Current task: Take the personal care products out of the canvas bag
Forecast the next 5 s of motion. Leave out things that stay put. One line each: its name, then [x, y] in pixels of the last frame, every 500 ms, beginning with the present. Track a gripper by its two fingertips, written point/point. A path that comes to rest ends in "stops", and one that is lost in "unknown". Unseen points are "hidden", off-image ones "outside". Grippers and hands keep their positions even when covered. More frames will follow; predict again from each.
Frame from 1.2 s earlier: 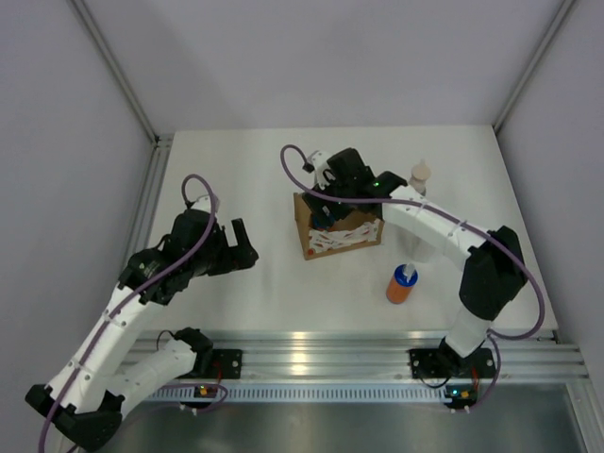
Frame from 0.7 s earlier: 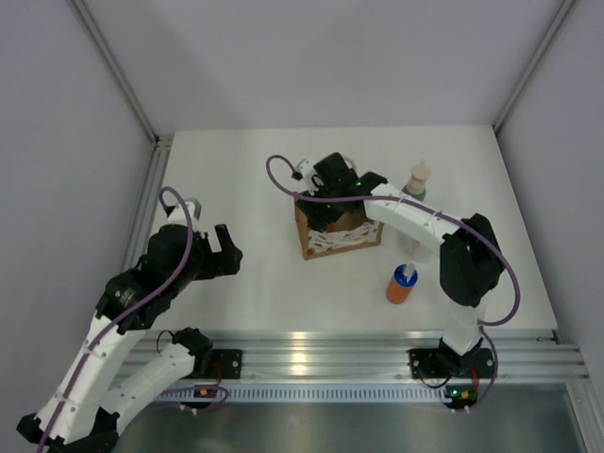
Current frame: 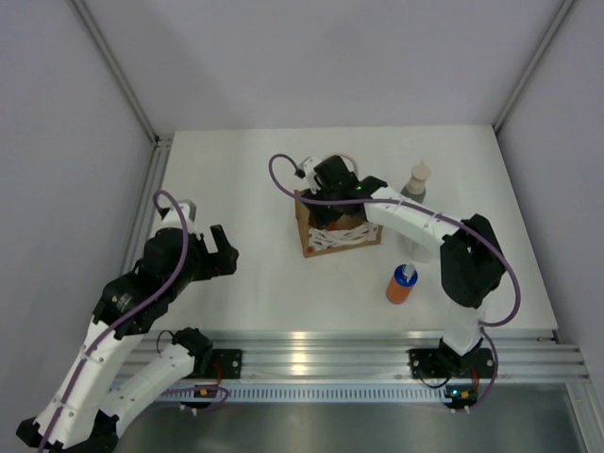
orange bottle with teal pump top: [327, 222] [331, 211] [330, 197] [310, 200] [287, 216] [283, 255] [289, 273] [293, 282] stops
robot's left gripper: [200, 257]/[236, 252] [194, 257]/[230, 250] [186, 257]/[221, 248] [180, 258]/[215, 246] [176, 259]/[211, 246] [175, 259]/[210, 246] [175, 259]/[210, 246] [175, 259]/[210, 246] [175, 259]/[210, 246] [177, 257]/[213, 244] [171, 251]/[208, 237]
robot's right gripper: [318, 220]/[331, 208] [323, 209]/[338, 198] [325, 191]/[341, 181] [309, 175]/[327, 164] [274, 205]/[289, 189] [271, 253]/[283, 238] [280, 268]/[292, 252] [283, 284]/[294, 267] [279, 288]/[294, 263] [296, 254]/[326, 228] [398, 219]/[439, 215]

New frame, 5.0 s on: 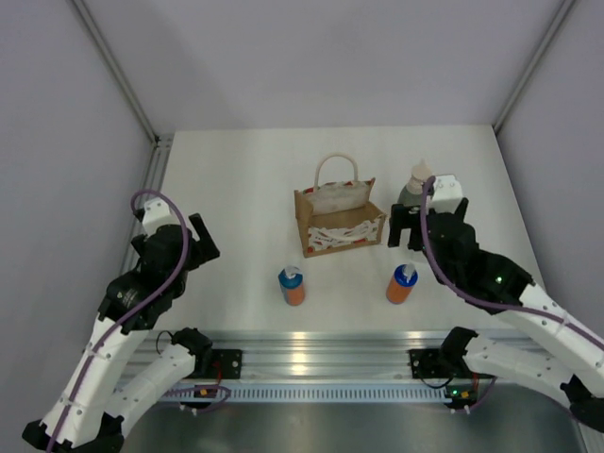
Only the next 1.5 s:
robot's left gripper: [172, 252]/[208, 237] [162, 242]/[201, 232] [165, 247]/[205, 240] [168, 248]/[207, 240]
robot's right gripper: [392, 218]/[434, 213] [453, 235]/[499, 238] [475, 242]/[522, 247] [474, 242]/[521, 247]

